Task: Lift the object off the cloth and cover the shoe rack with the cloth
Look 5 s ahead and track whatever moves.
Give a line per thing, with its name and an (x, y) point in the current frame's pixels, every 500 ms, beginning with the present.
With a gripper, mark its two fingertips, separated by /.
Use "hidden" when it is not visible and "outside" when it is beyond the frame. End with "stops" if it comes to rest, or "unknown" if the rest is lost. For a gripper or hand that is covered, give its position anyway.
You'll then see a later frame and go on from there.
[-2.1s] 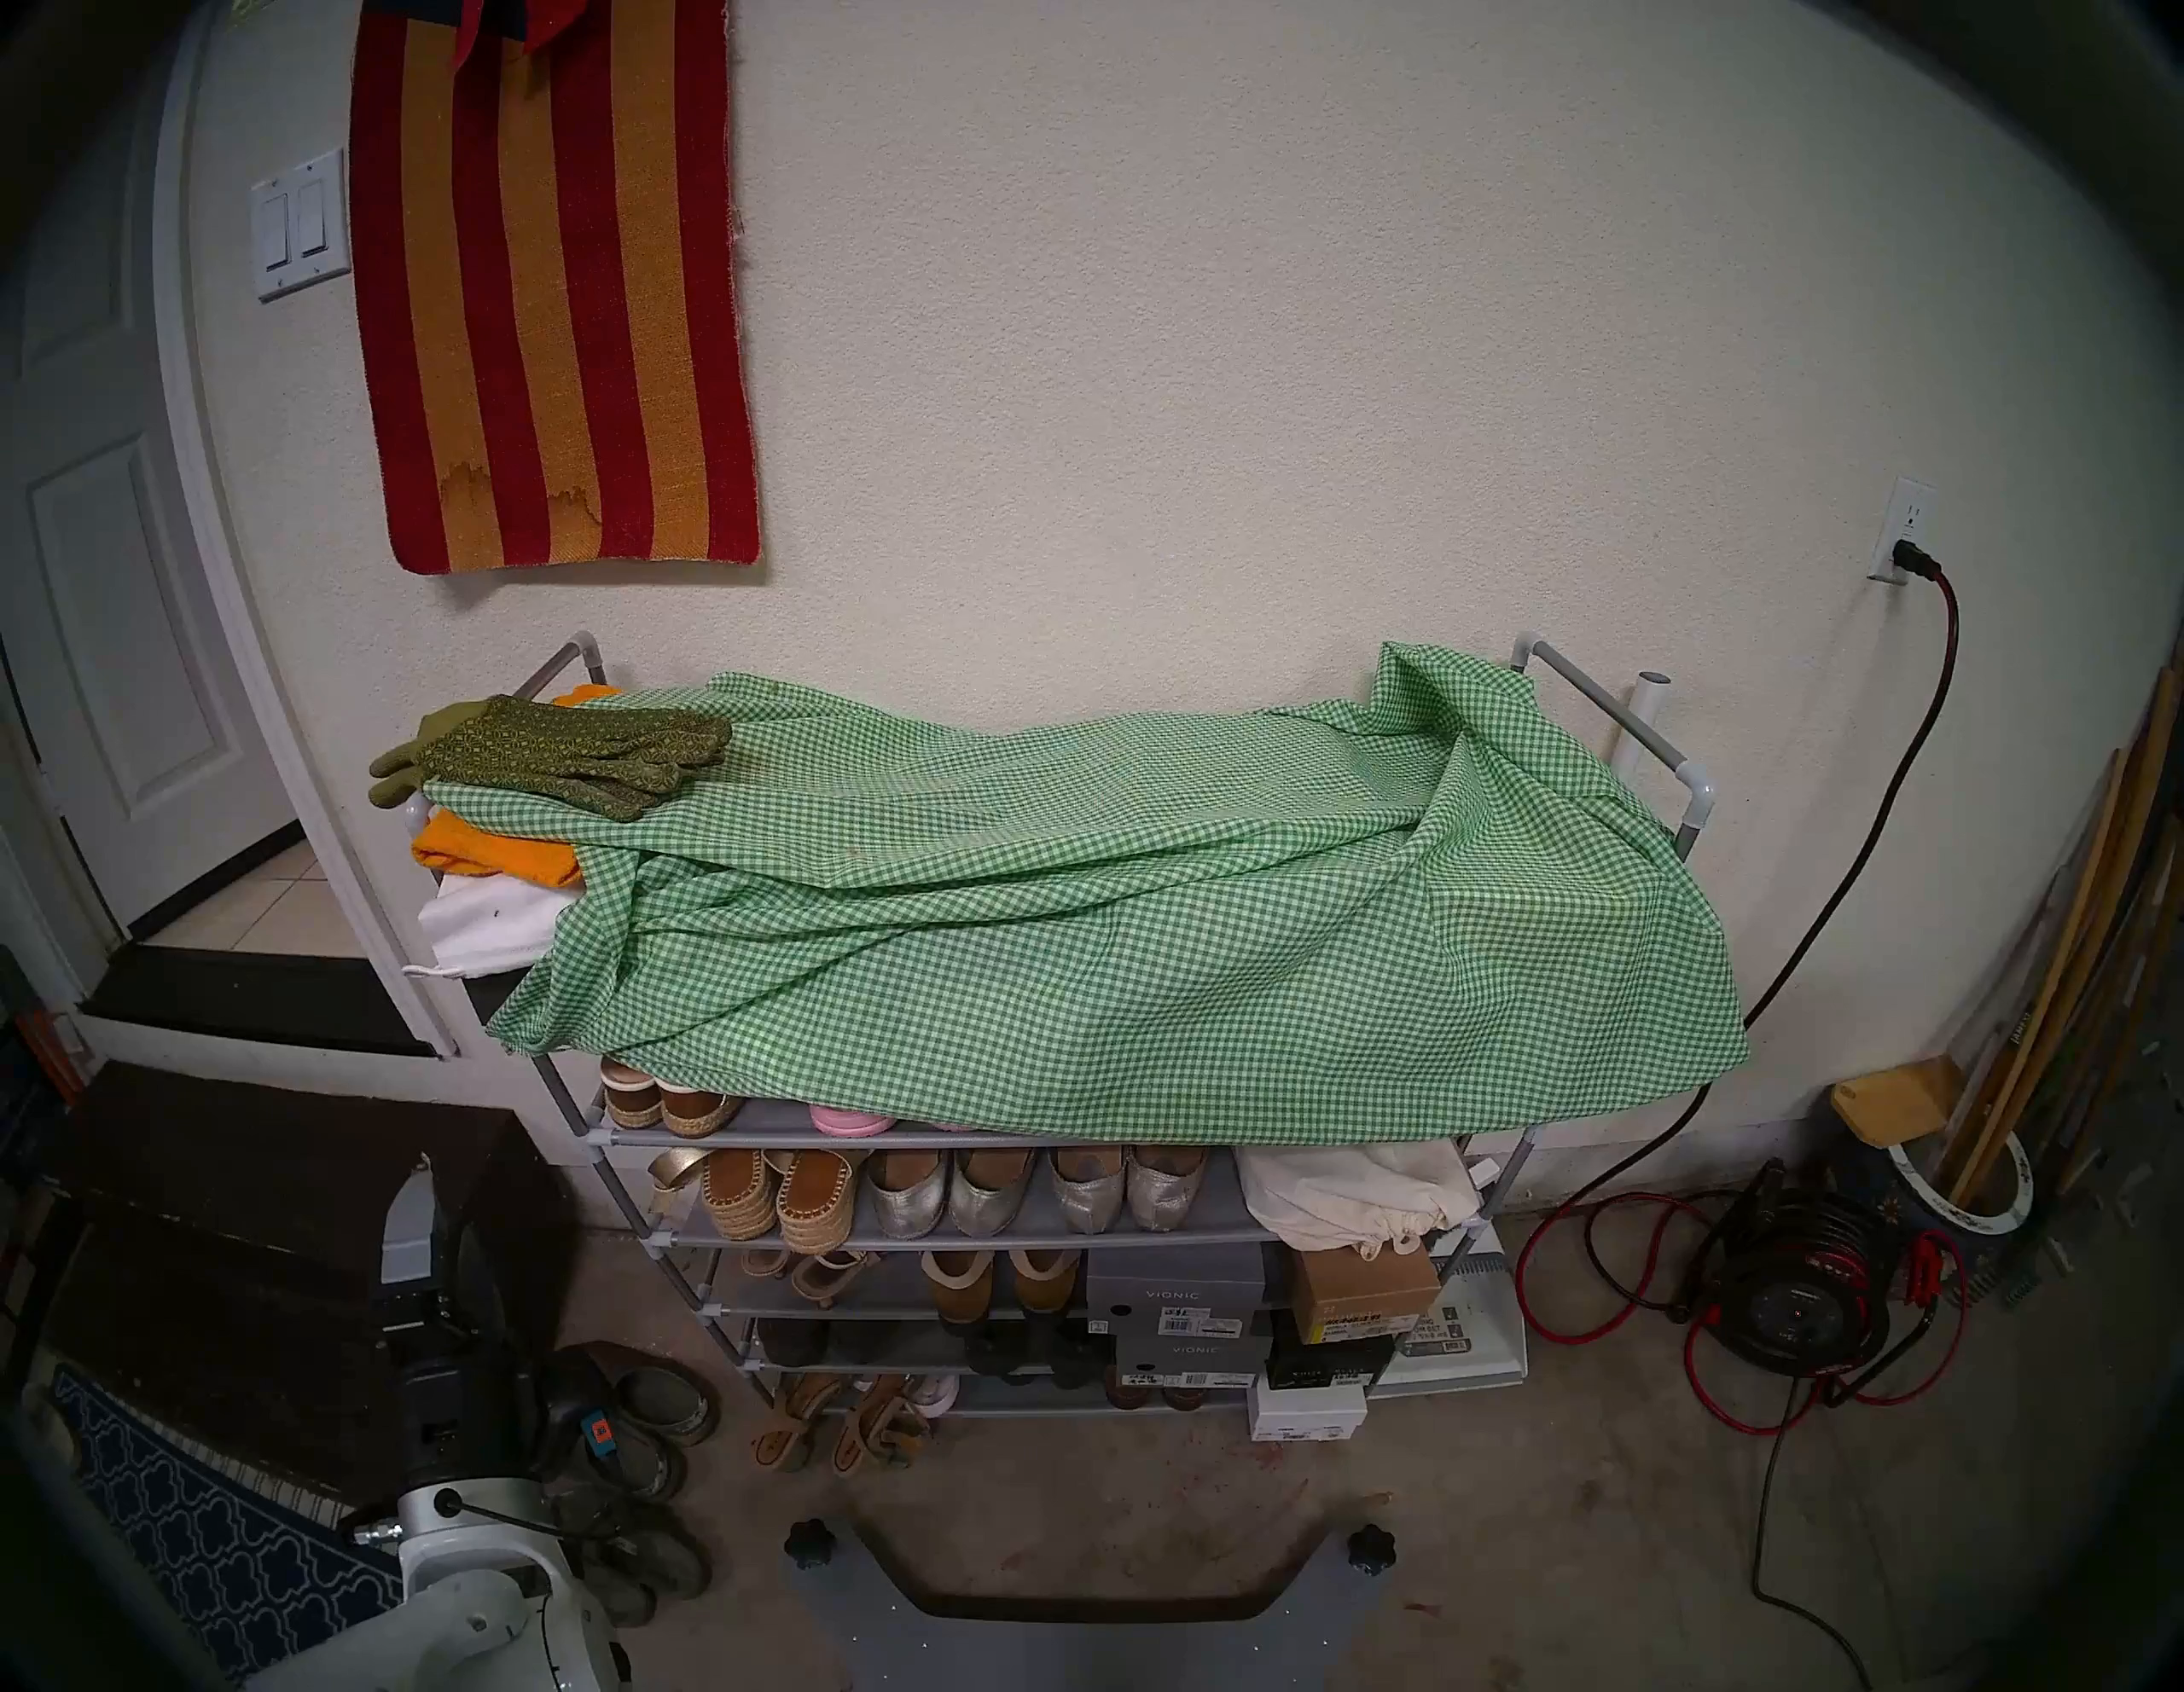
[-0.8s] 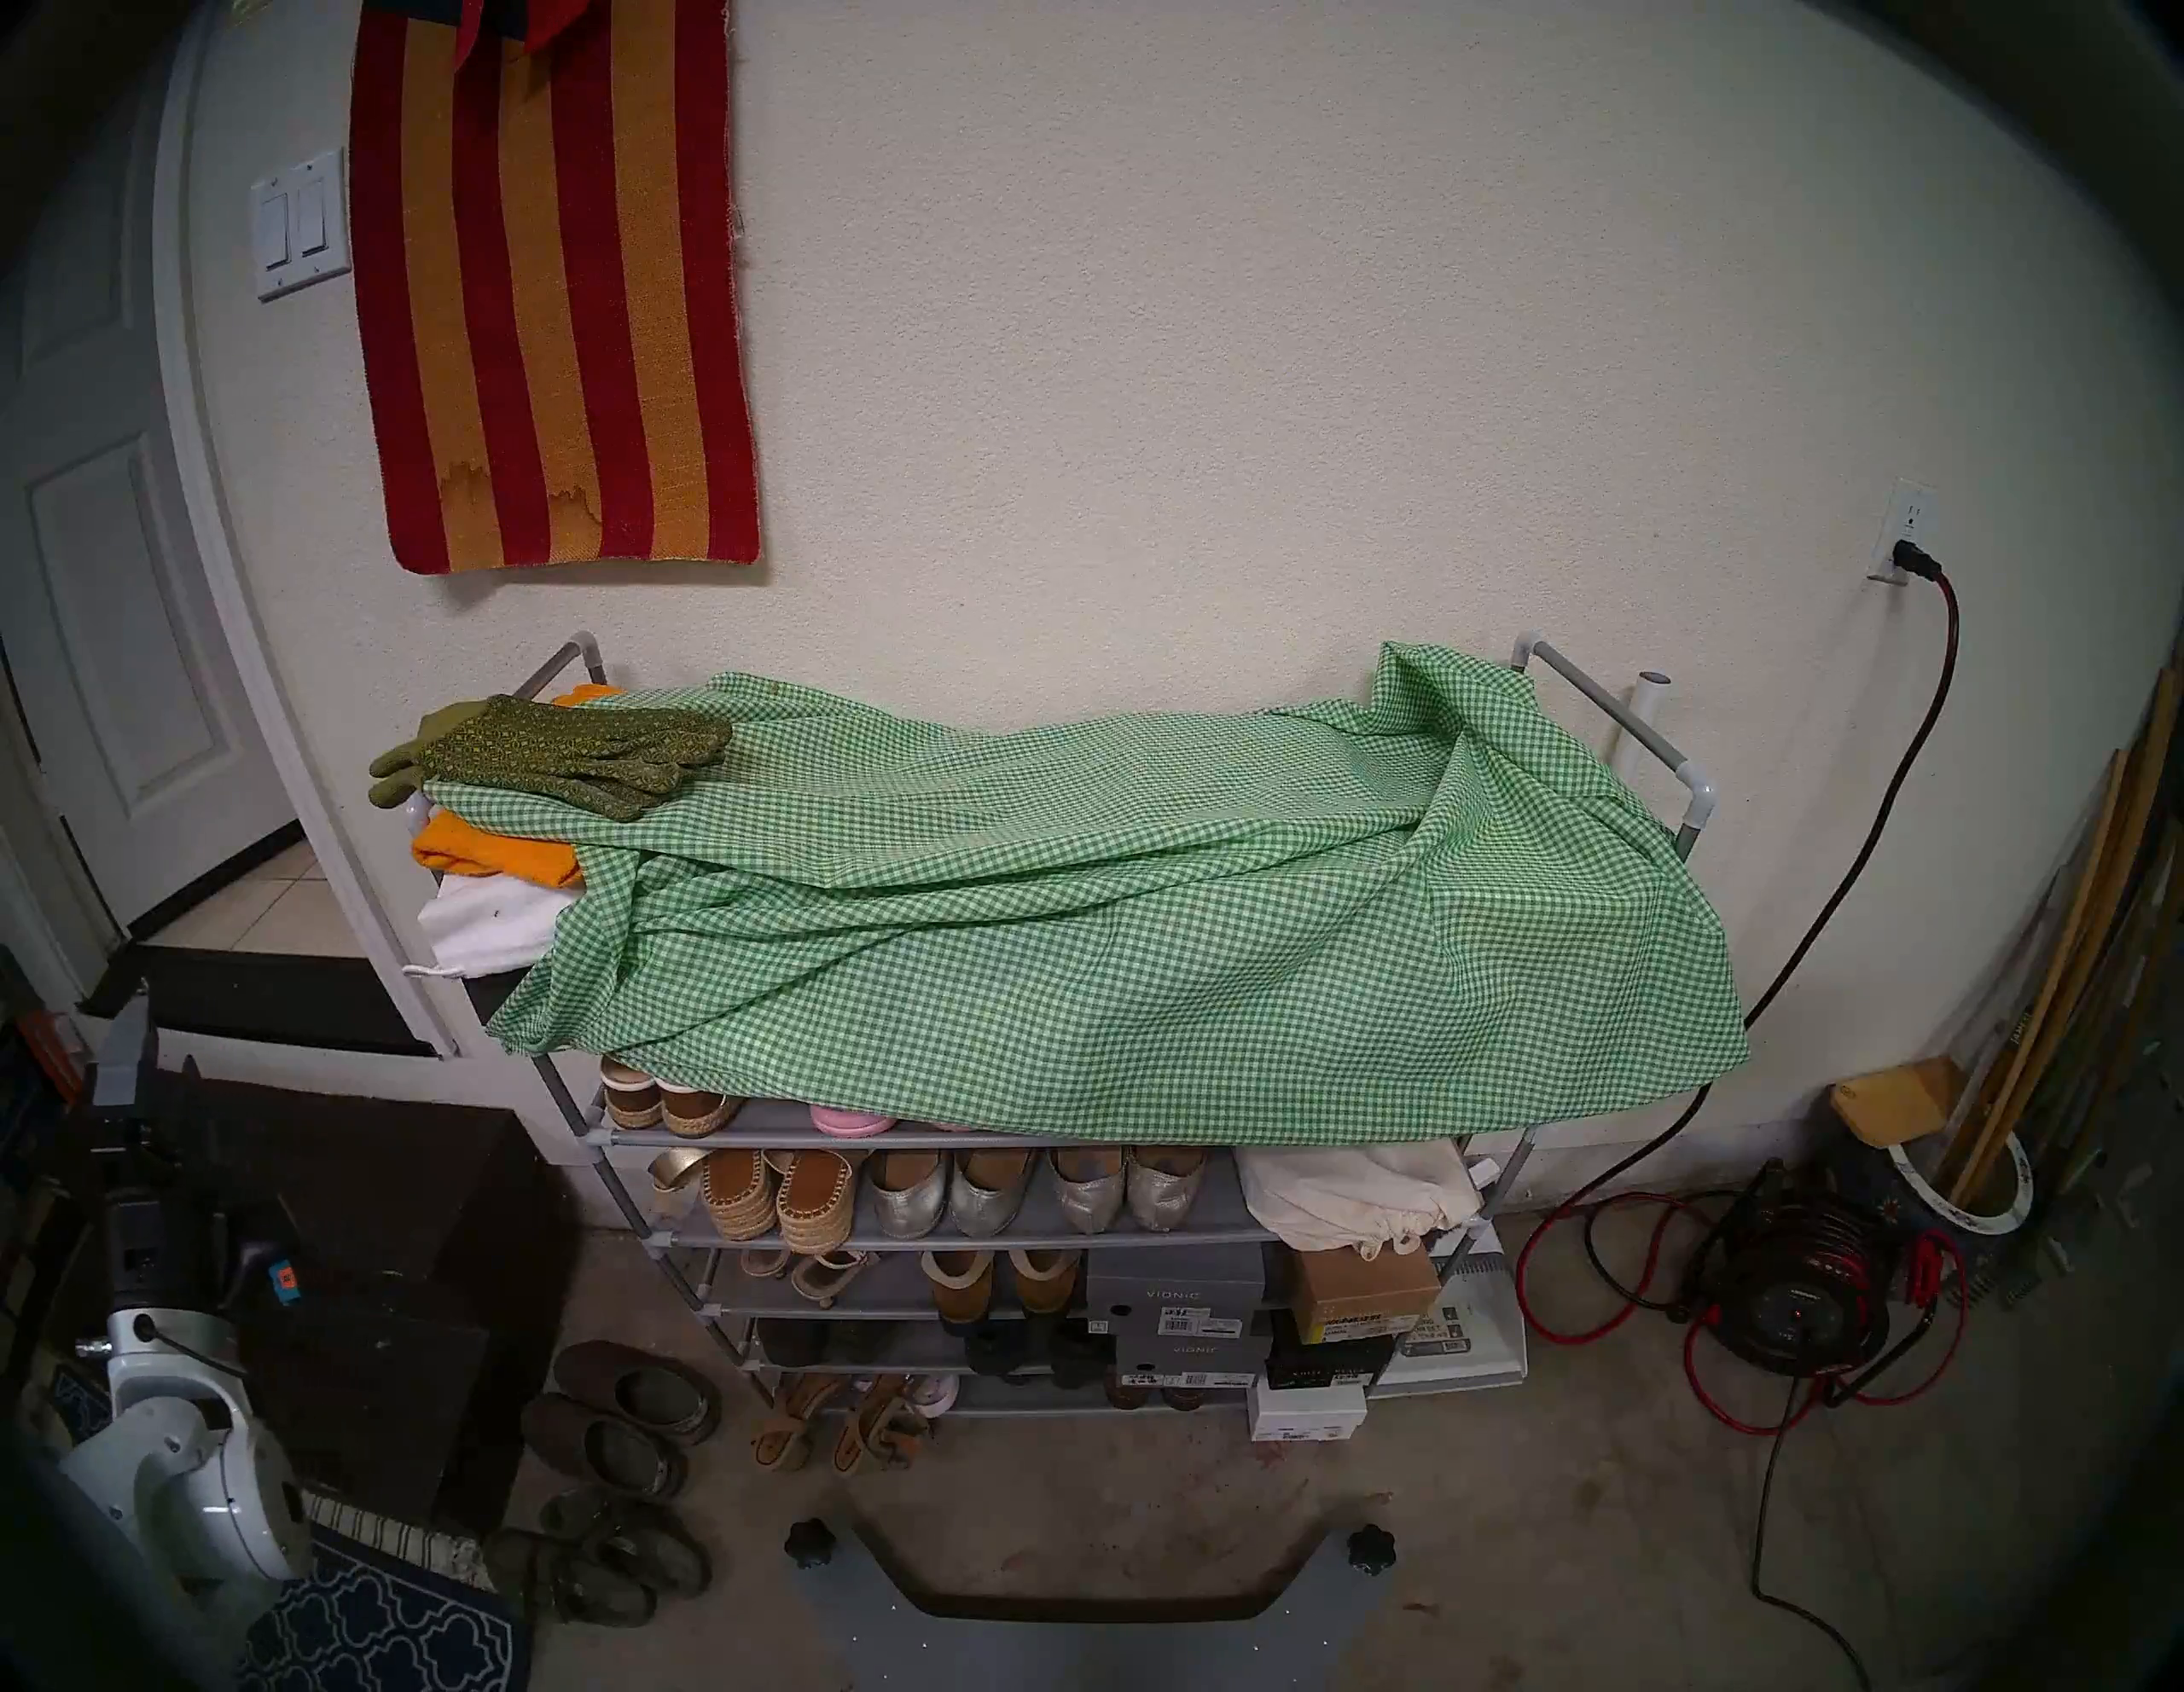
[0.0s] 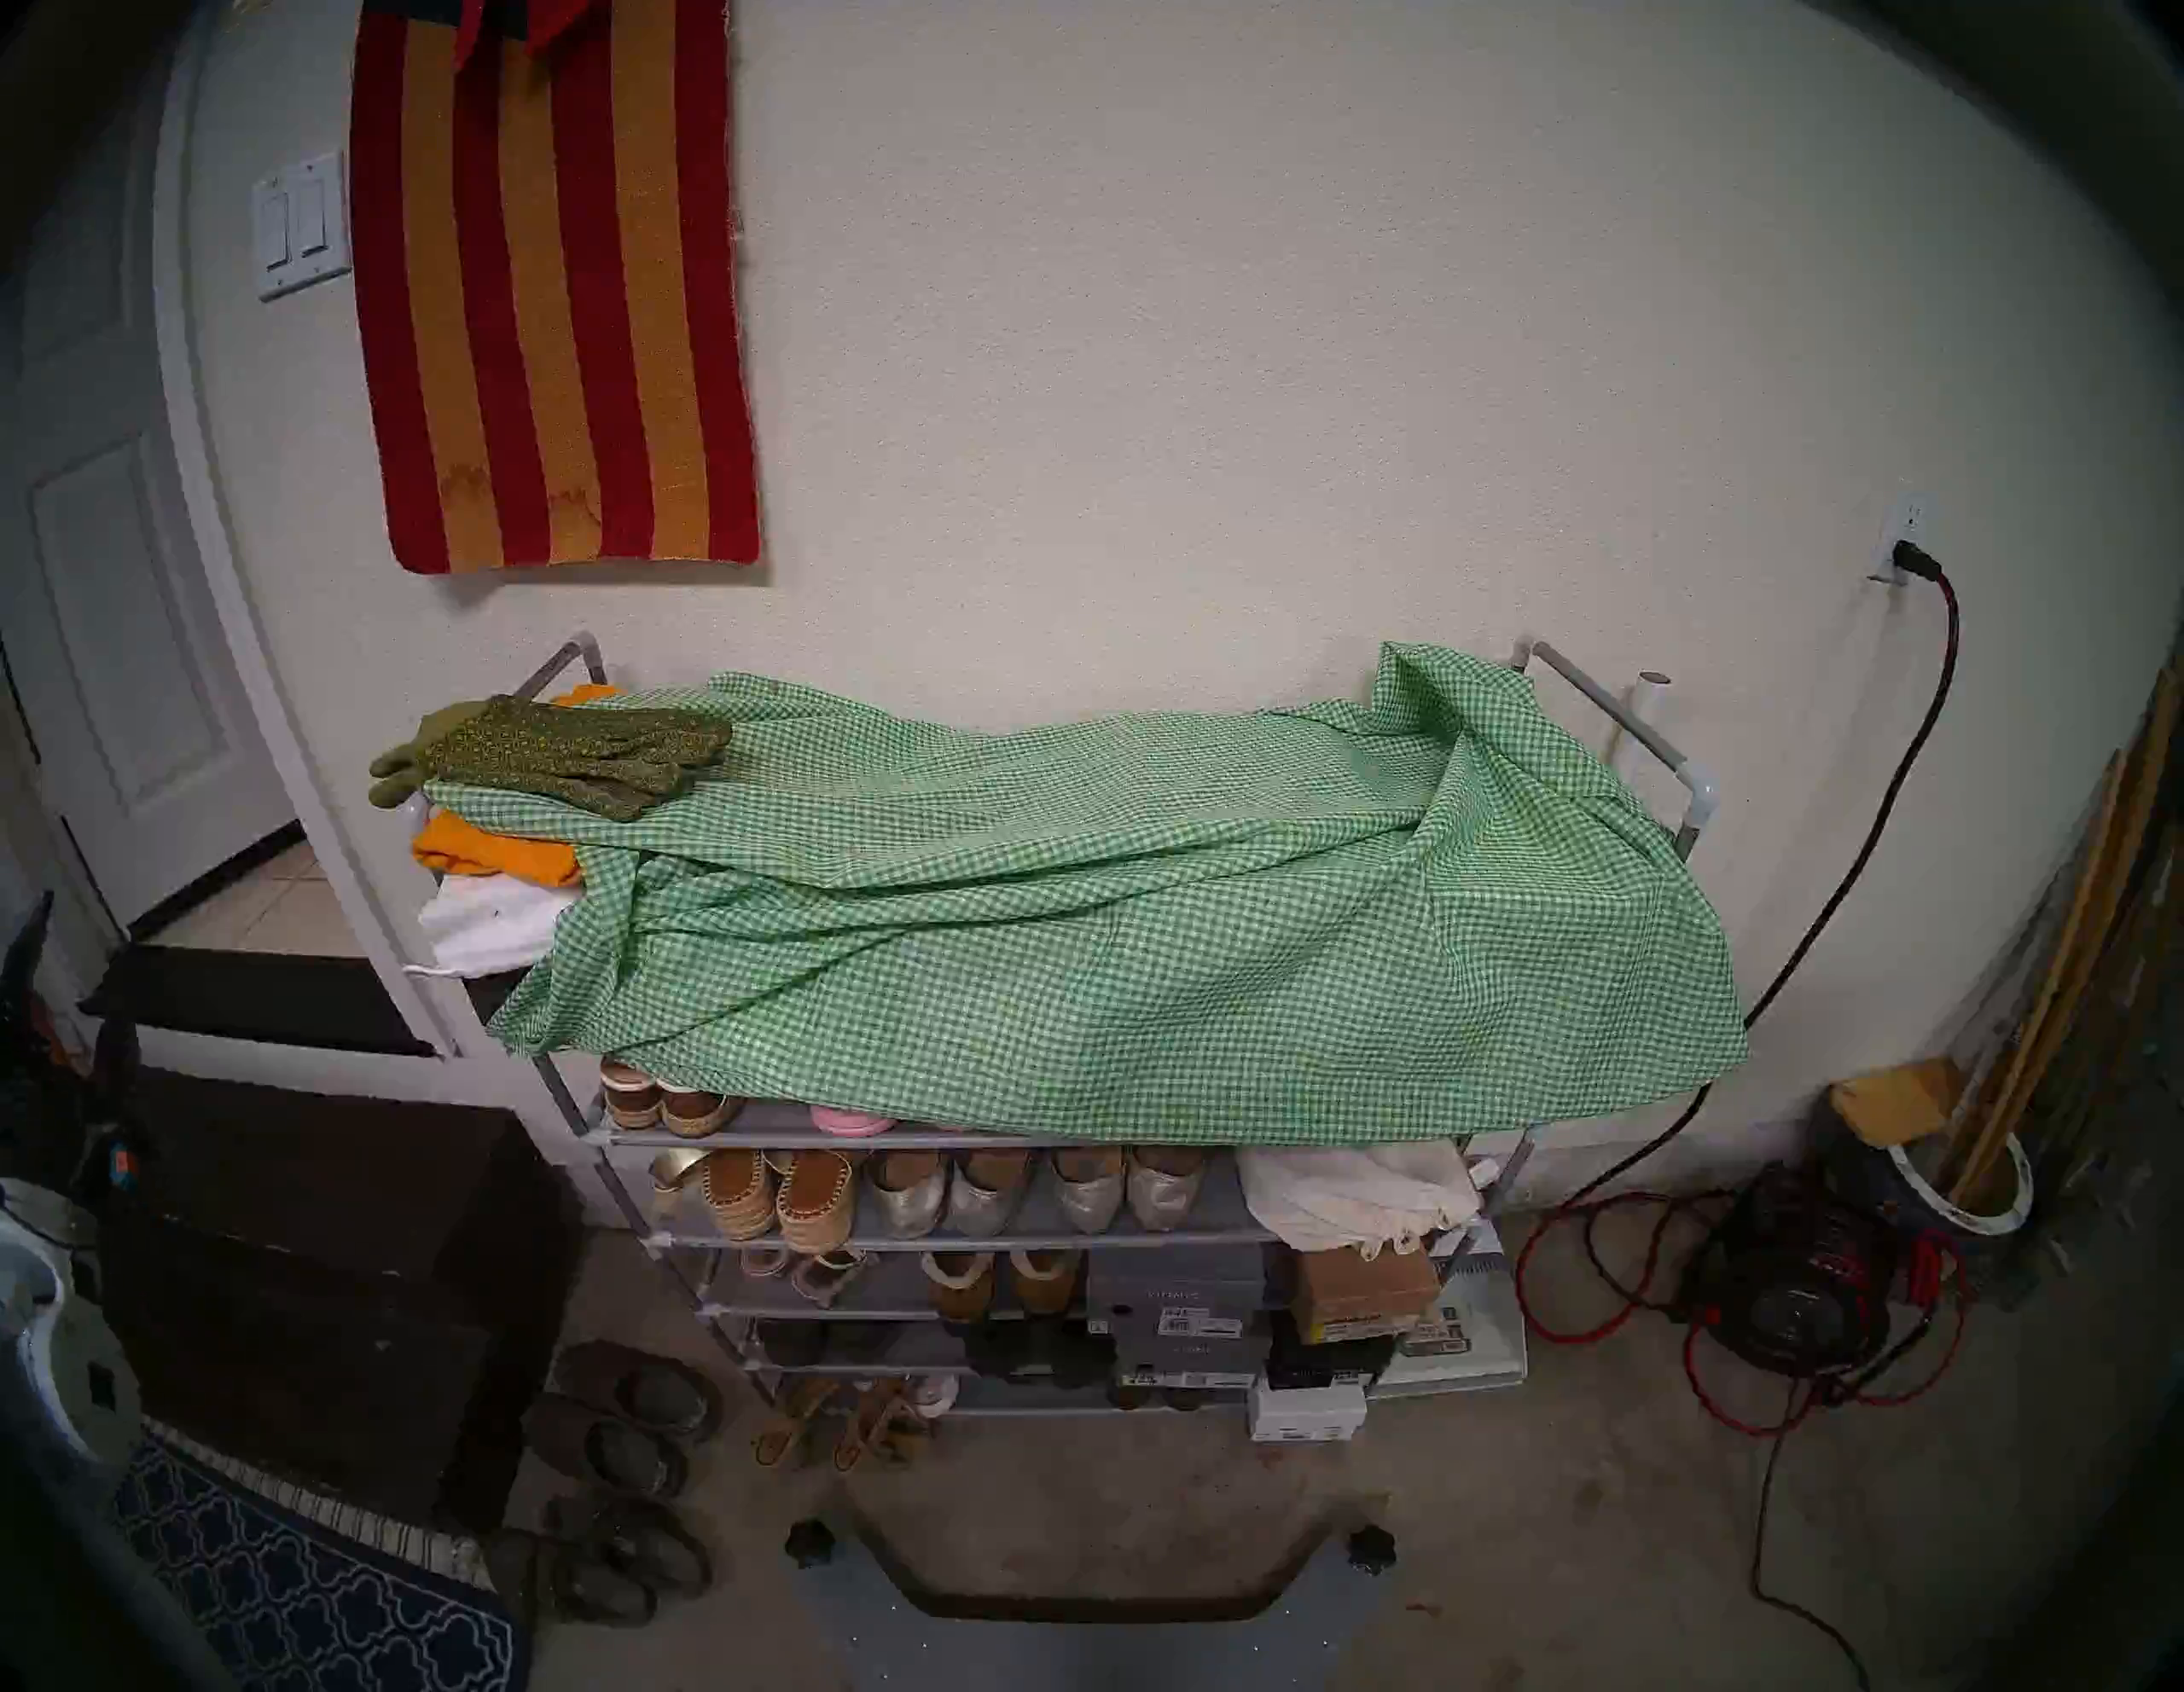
olive green gloves: (560, 754) (560, 754) (560, 754) (560, 754) (560, 754) (560, 754) (560, 754) (560, 754) (560, 753) (547, 744) (464, 721)
left gripper: (48, 894)/(126, 1006) (193, 845)/(257, 955) (311, 805)/(365, 914) (348, 767)/(409, 870) (369, 710)/(423, 829) (375, 733)/(433, 839) (386, 714)/(438, 824) (398, 693)/(443, 810) (412, 705)/(439, 785) (410, 719)/(416, 736) (340, 652)/(345, 669)

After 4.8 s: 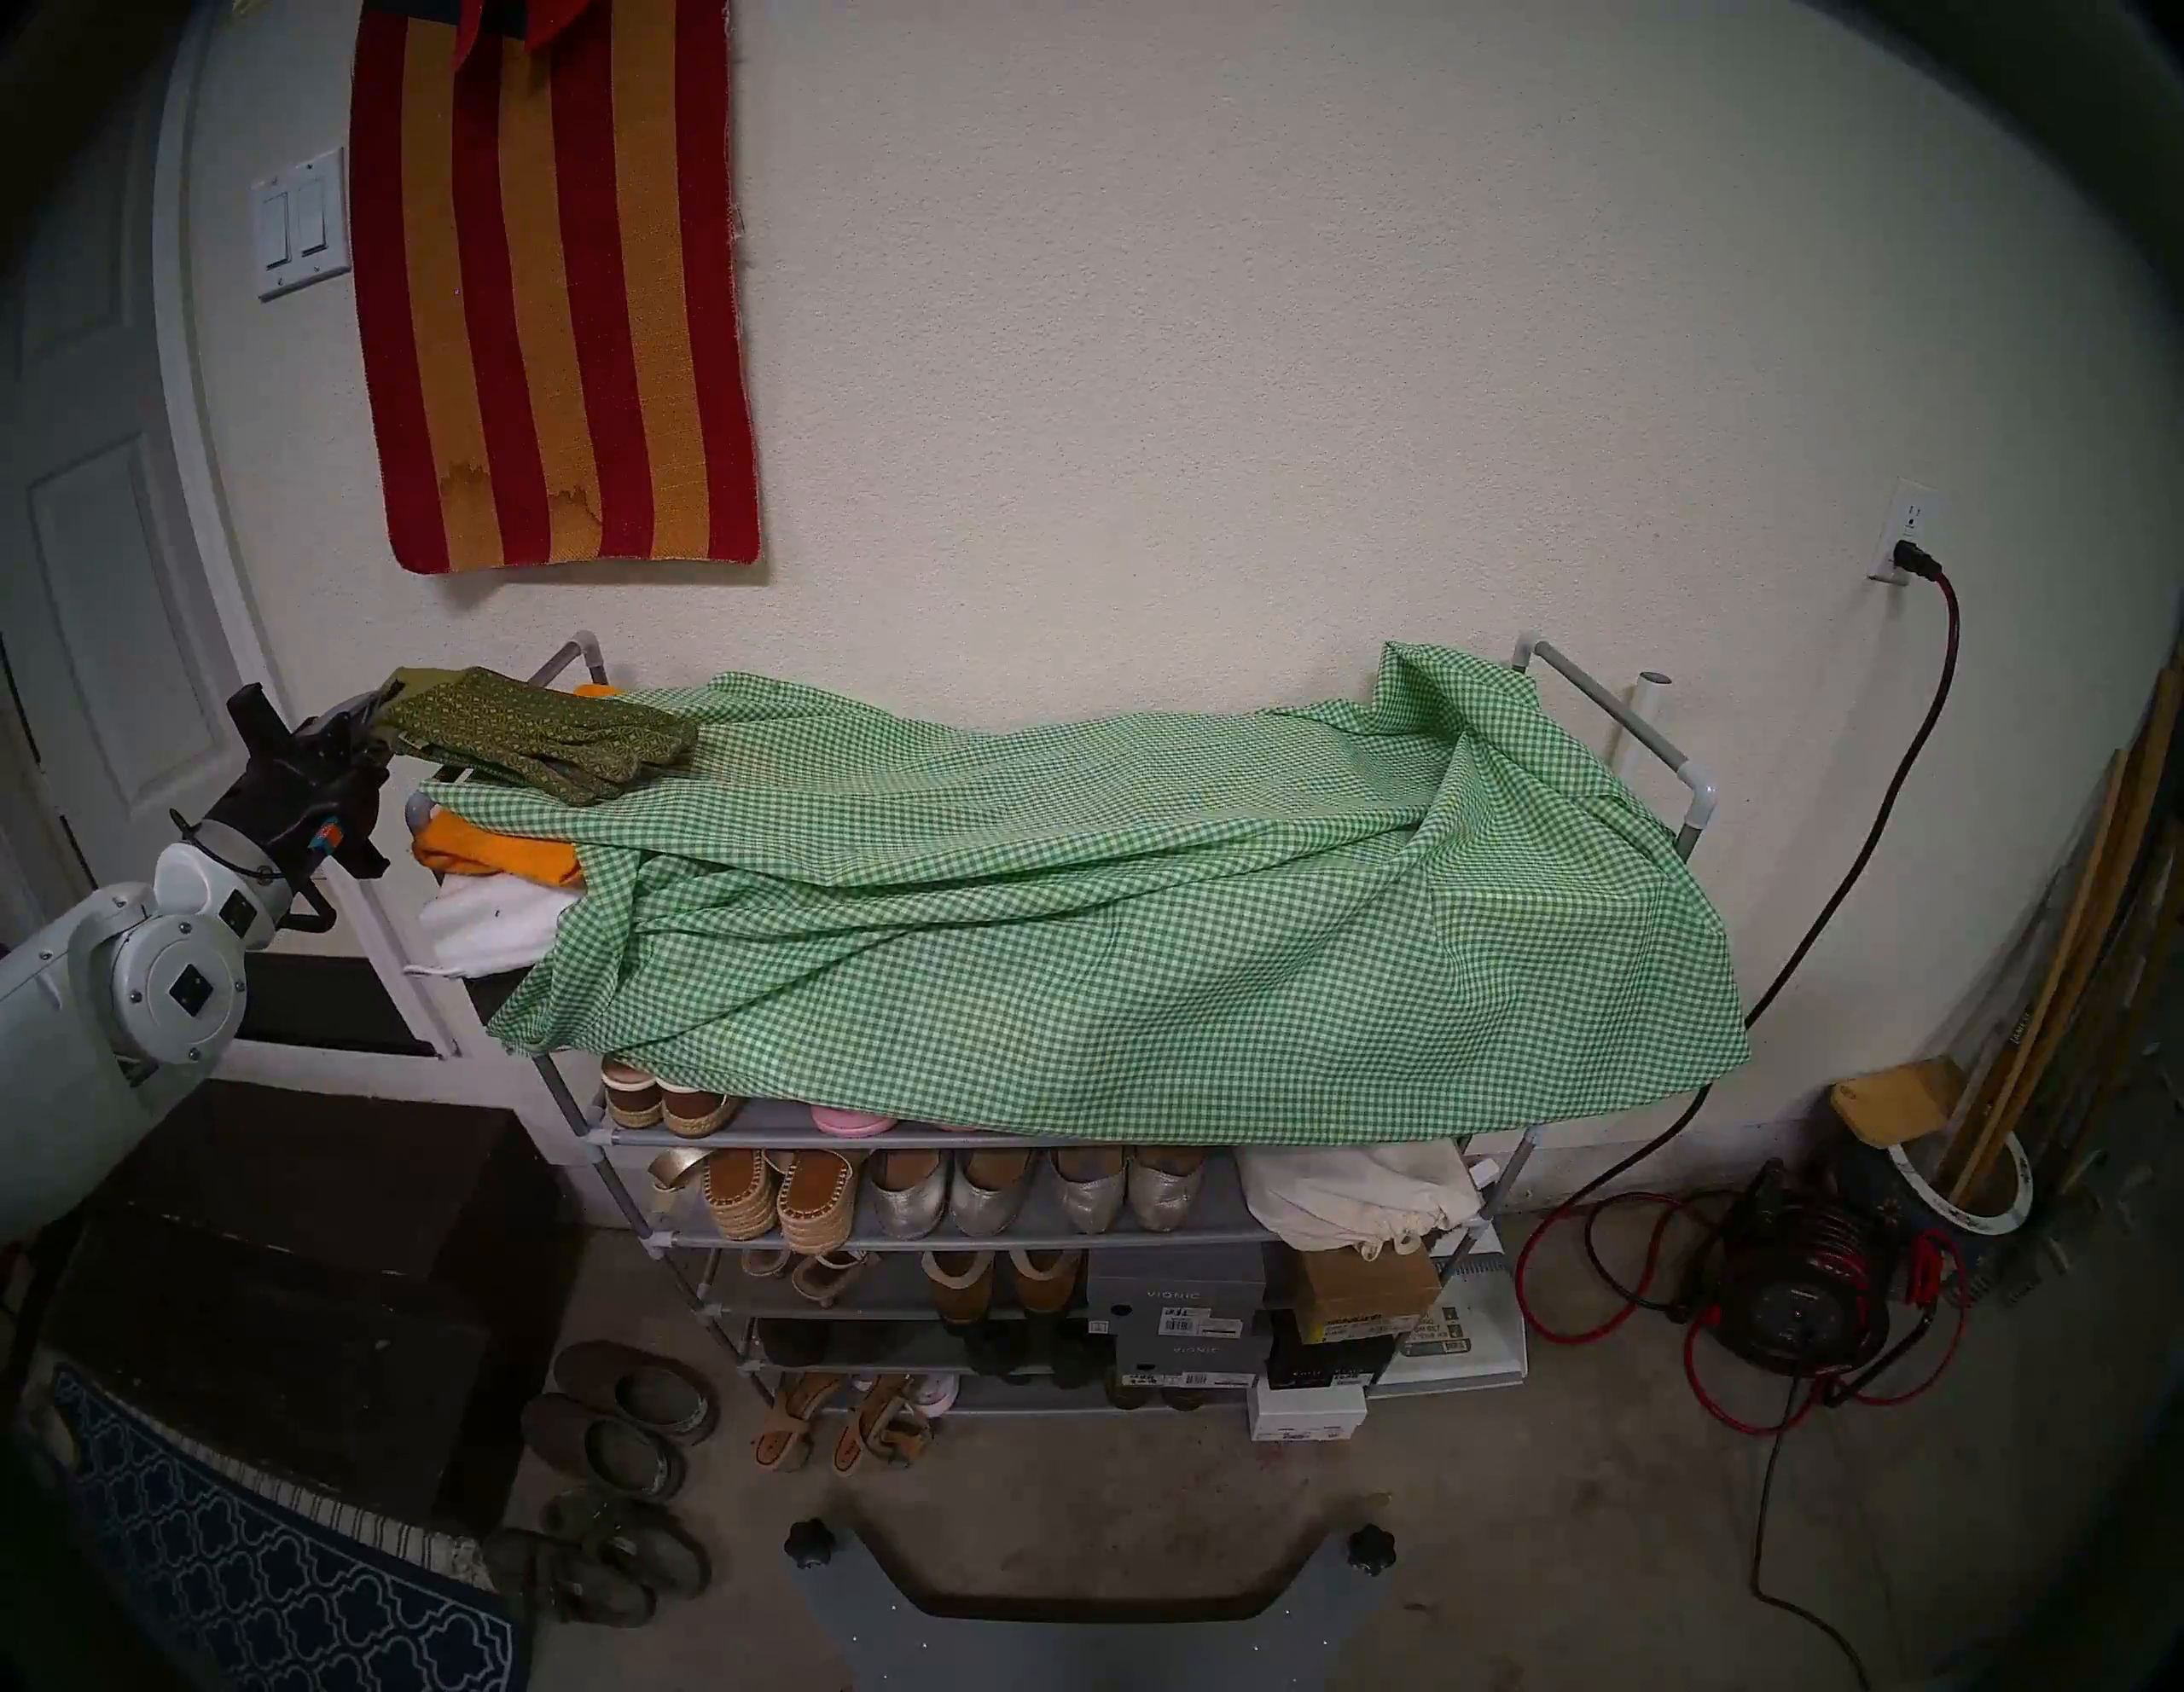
olive green gloves: (529, 733) (366, 703) (199, 672) (42, 668) (5, 760) (12, 758) (14, 765) stops
left gripper: (396, 682)/(399, 699) (257, 606)/(265, 624) (147, 546)/(157, 563) outside outside outside outside outside outside outside outside
right gripper: outside outside outside outside outside outside outside outside outside (1959, 600)/(1949, 716) (1838, 499)/(1837, 619)

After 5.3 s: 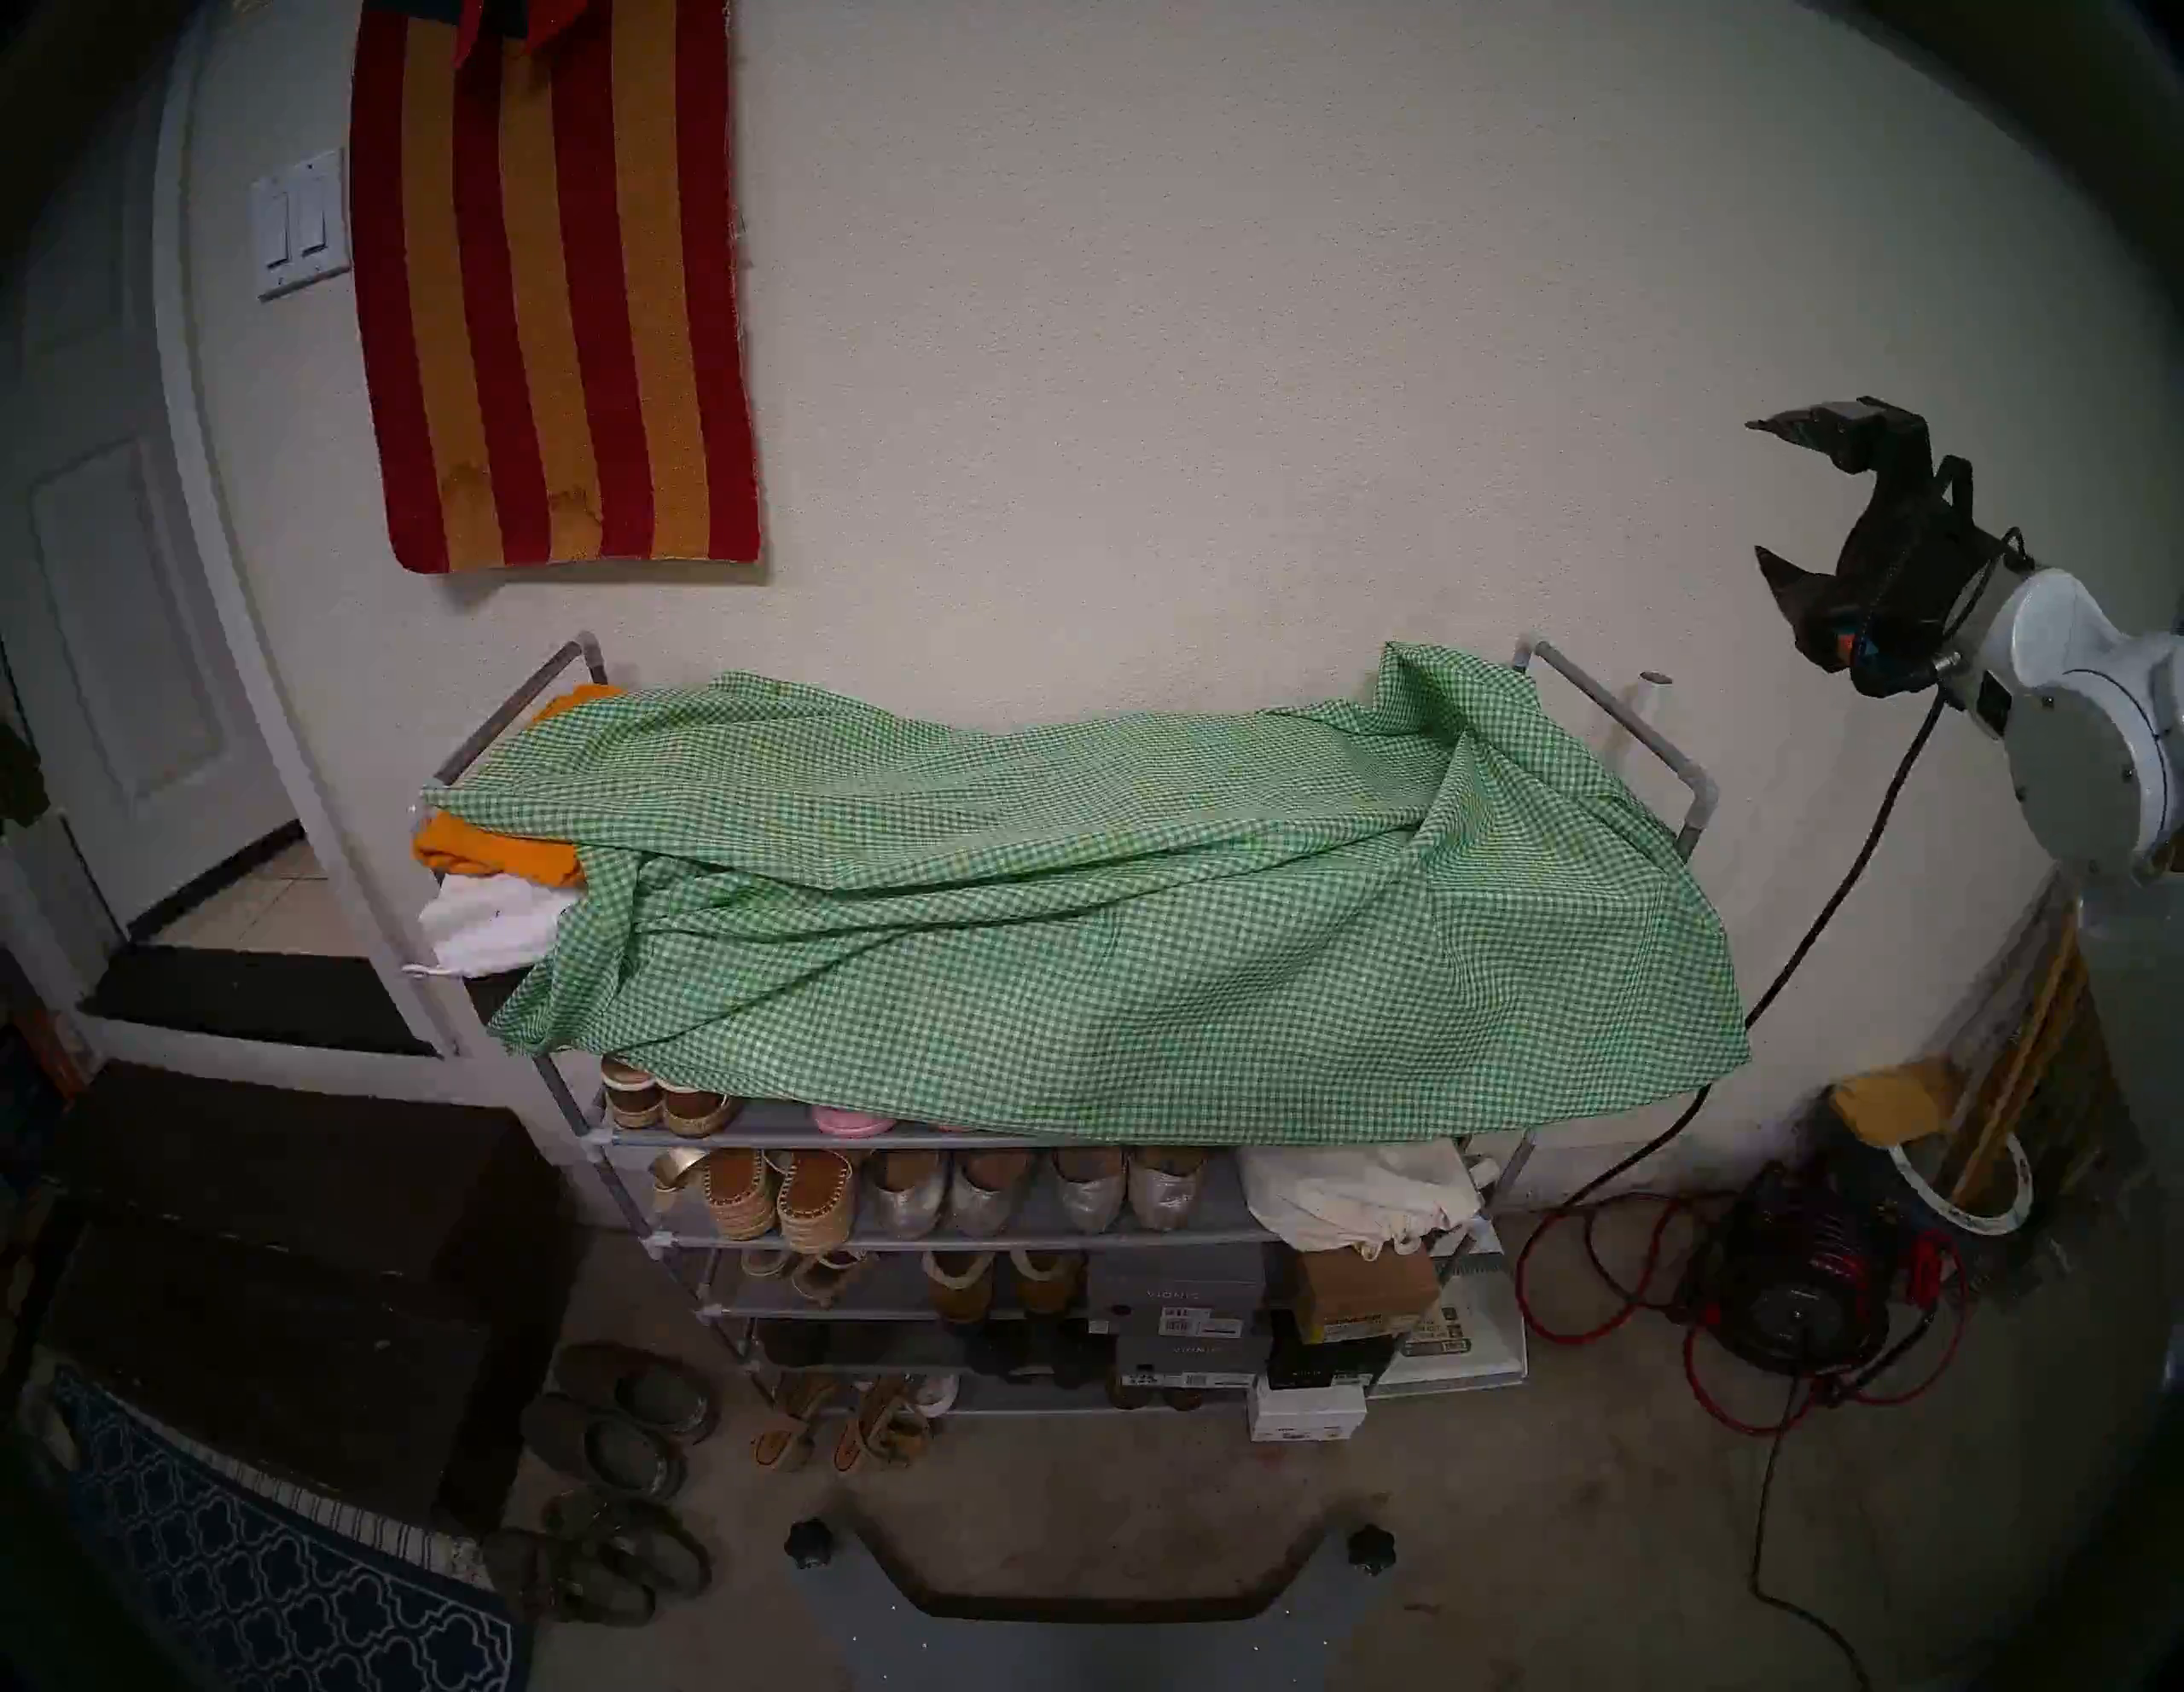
right gripper: (1747, 423)/(1754, 546) (1682, 418)/(1643, 559) (1665, 512)/(1600, 645) (1592, 529)/(1537, 648) (1524, 533)/(1485, 649) (1502, 543)/(1467, 654) (1486, 565)/(1447, 665) (1471, 586)/(1427, 677) (1464, 558)/(1420, 652) (1438, 572)/(1394, 670) (1435, 652)/(1397, 738)

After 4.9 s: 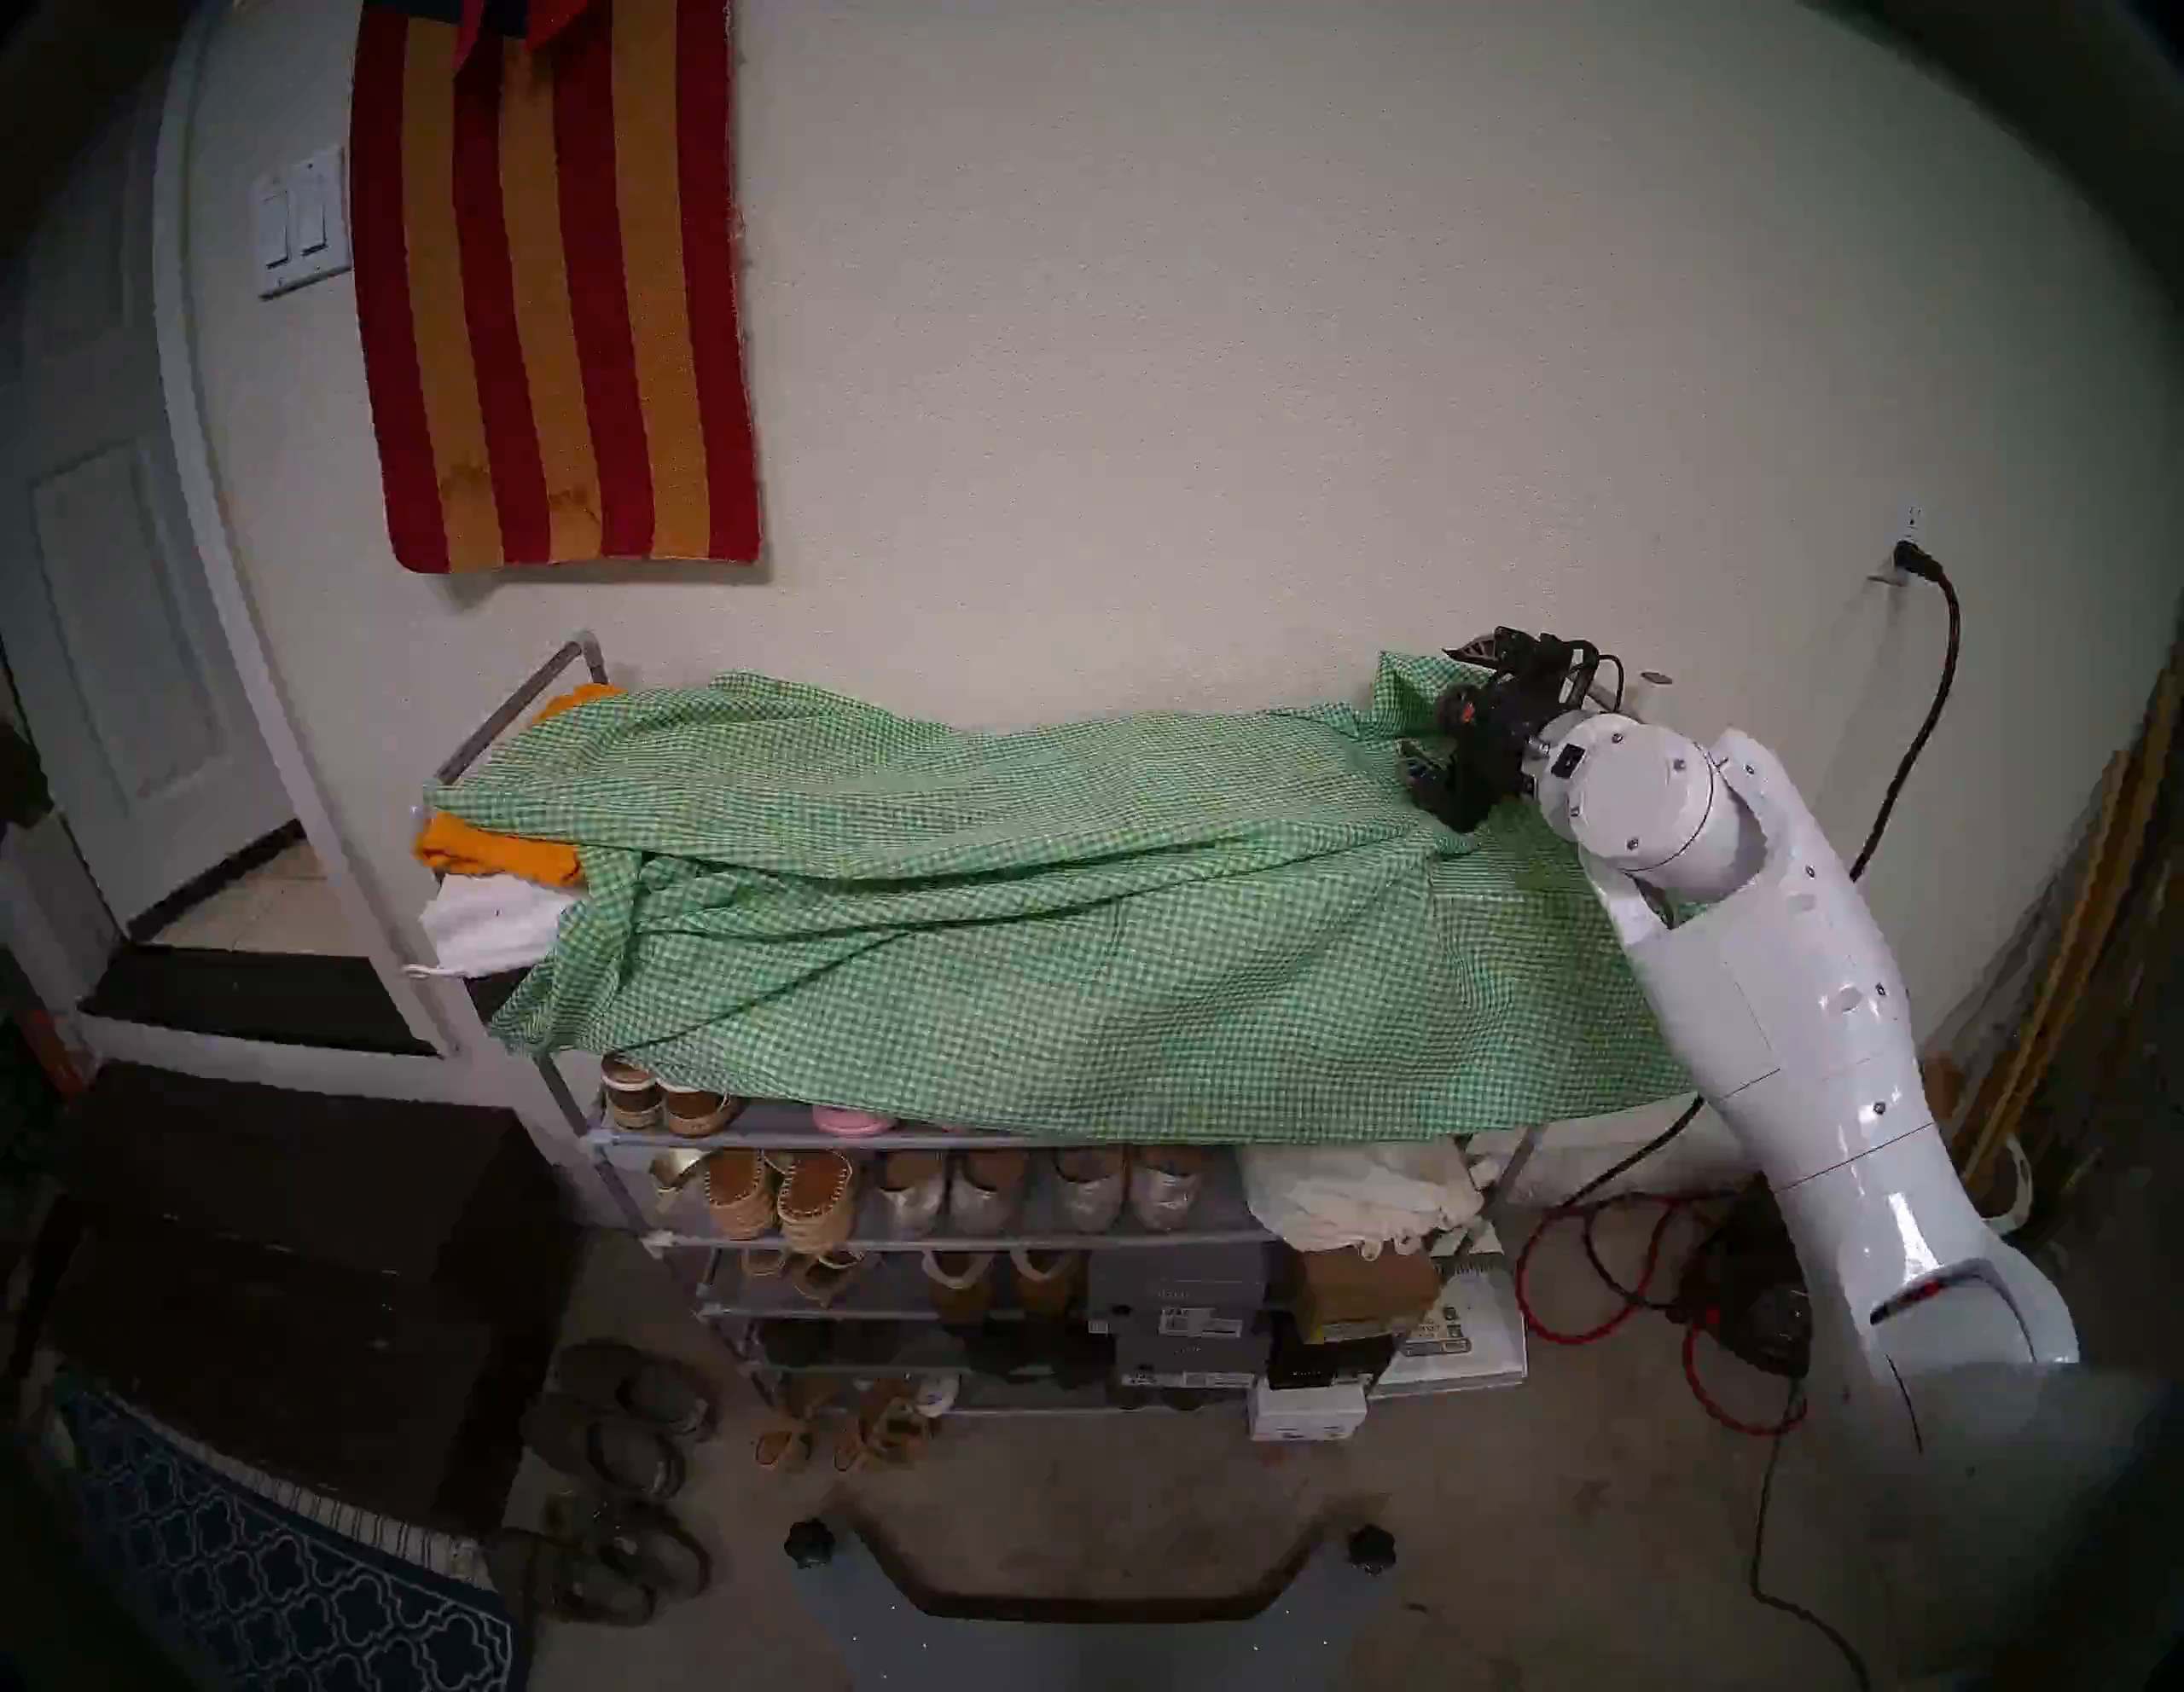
green checkered cloth: (1133, 911) (1130, 911) (1128, 911) (1122, 914) (1112, 918) (1102, 916) (1101, 960) (1114, 1074) (1127, 1188) (1130, 1211) (1130, 1209)
right gripper: (1443, 652)/(1403, 744) (1403, 652)/(1376, 713) (1362, 652)/(1350, 683) (1317, 680)/(1316, 692) (1299, 765)/(1302, 777) (1321, 856)/(1325, 870) (1342, 960)/(1346, 973) (1379, 1116)/(1382, 1128) (1416, 1272)/(1419, 1282) (1435, 1282)/(1438, 1292) (1455, 1284)/(1458, 1294)

